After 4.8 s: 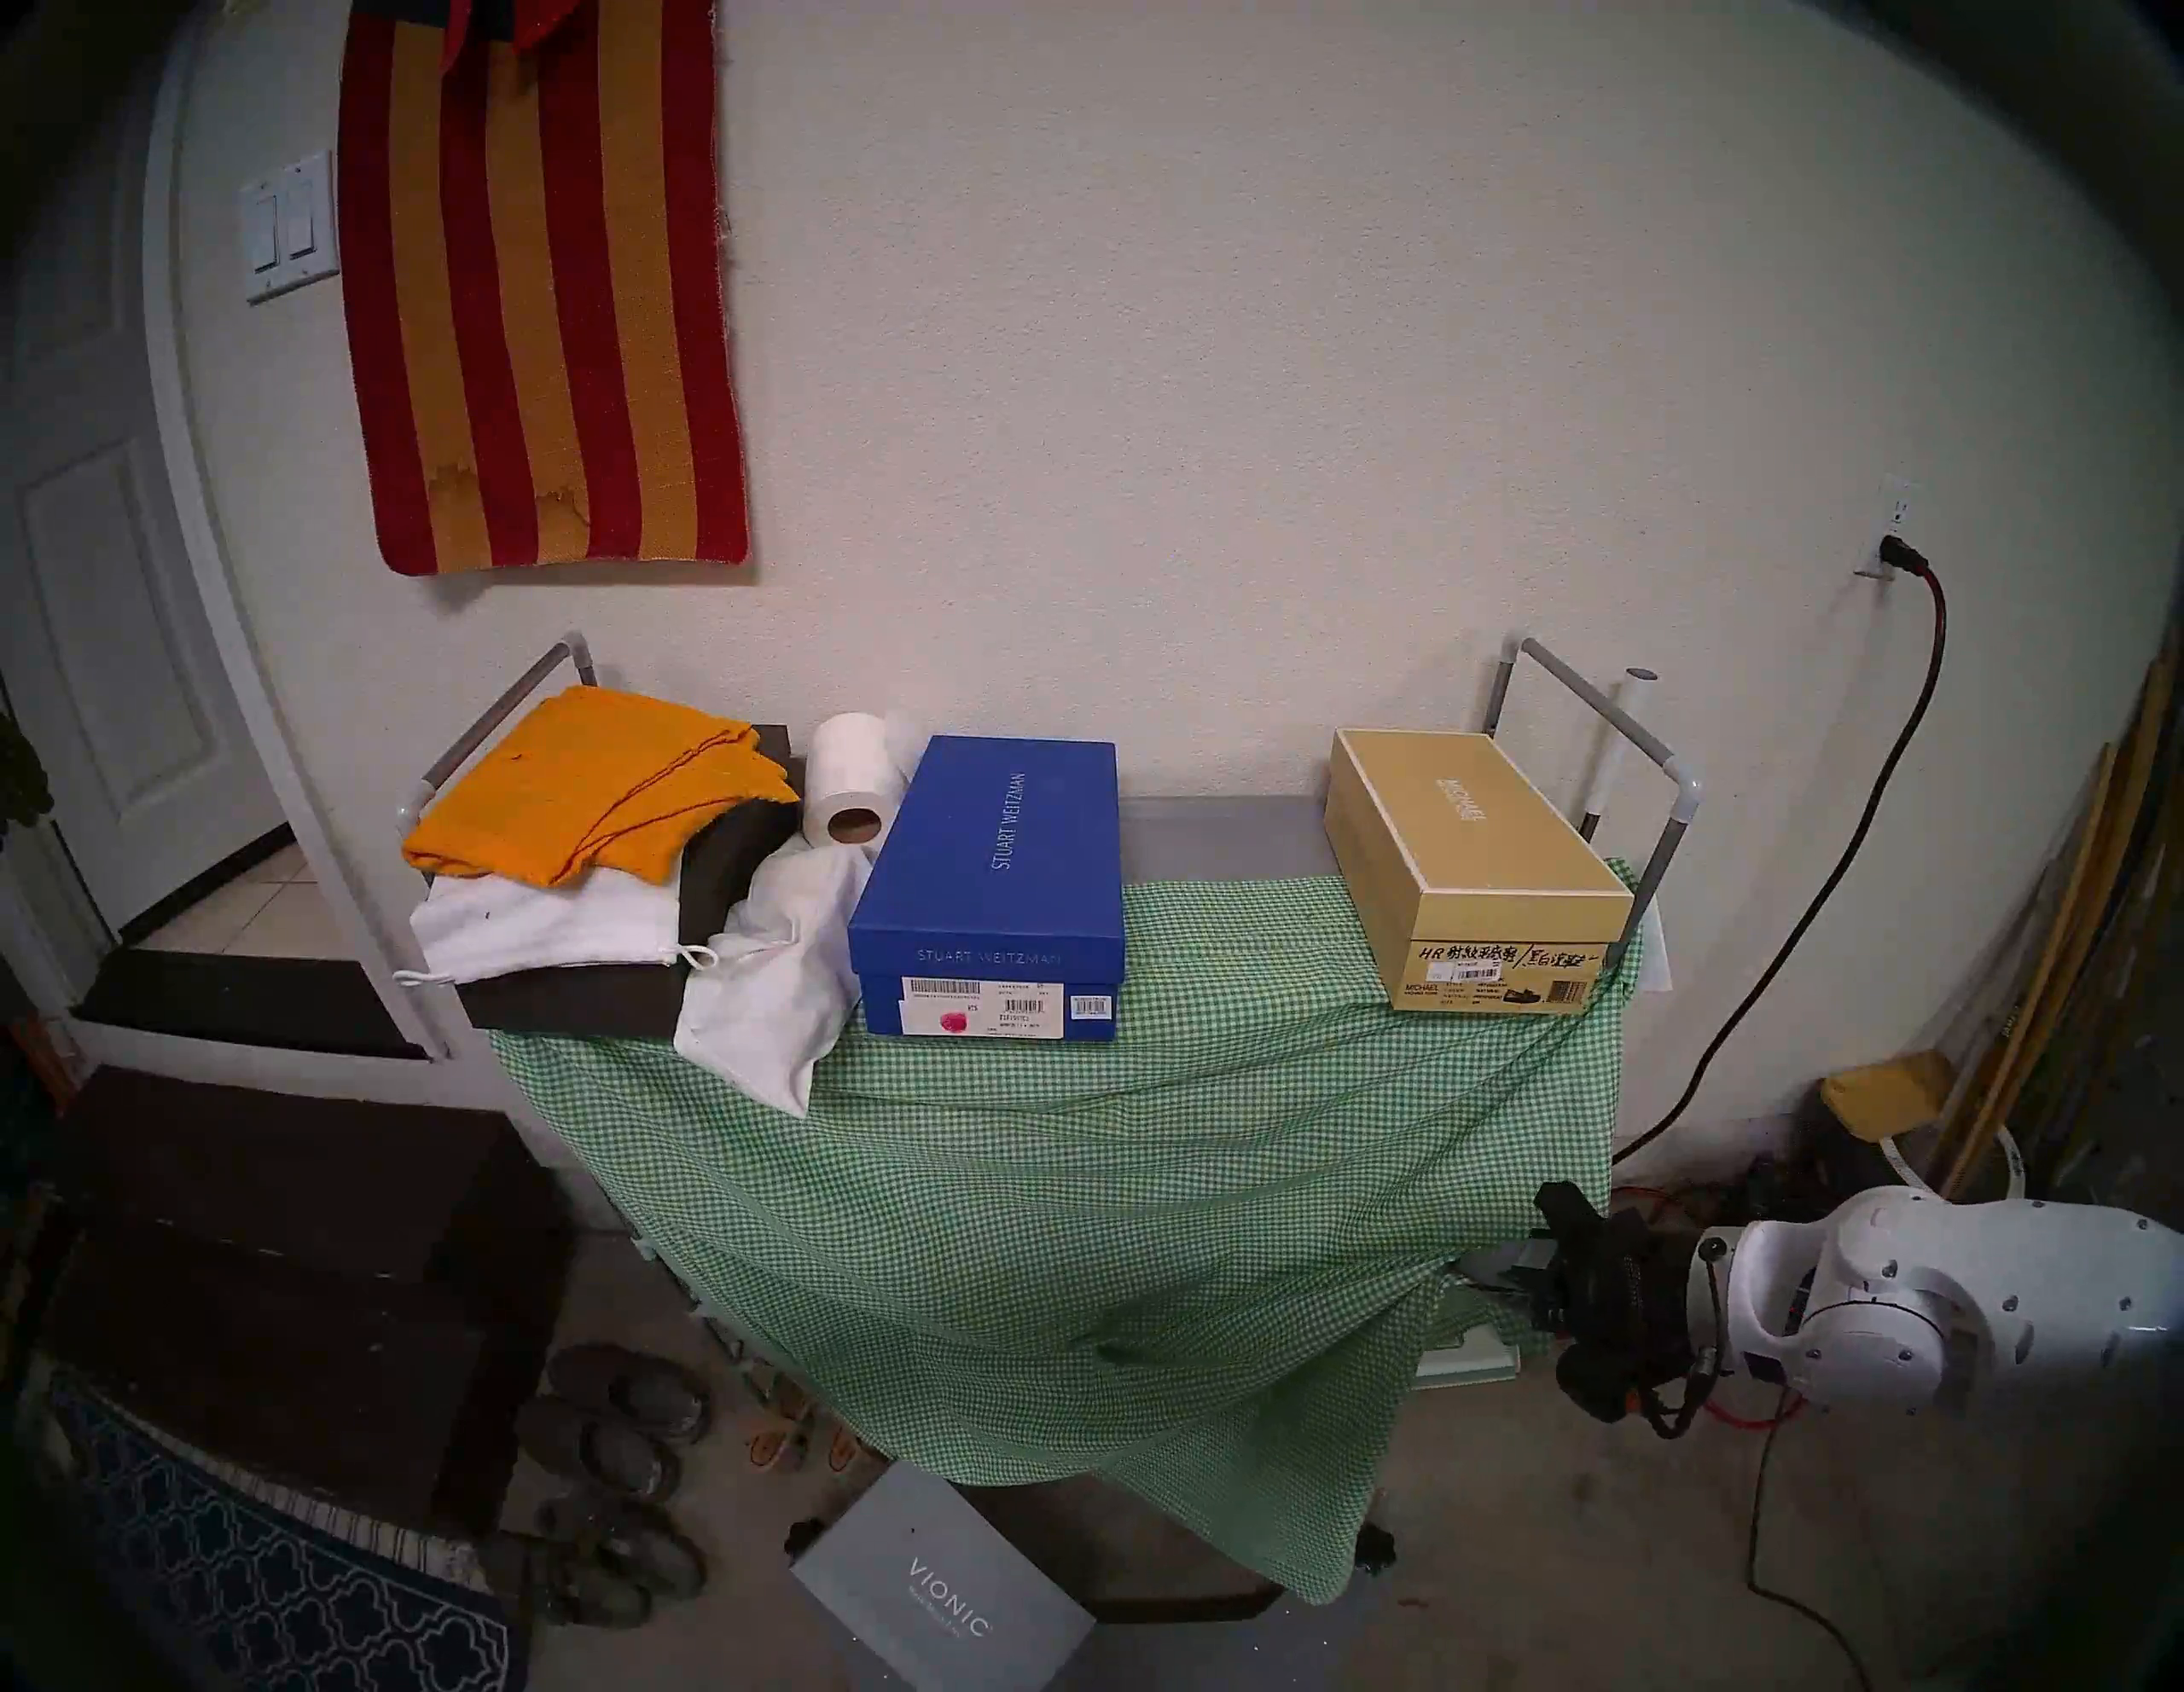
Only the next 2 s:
right gripper: (1443, 1266)/(1447, 1276) (1472, 1311)/(1475, 1321) (1467, 1339)/(1470, 1350) (1461, 1380)/(1465, 1390) (1447, 1354)/(1448, 1426)

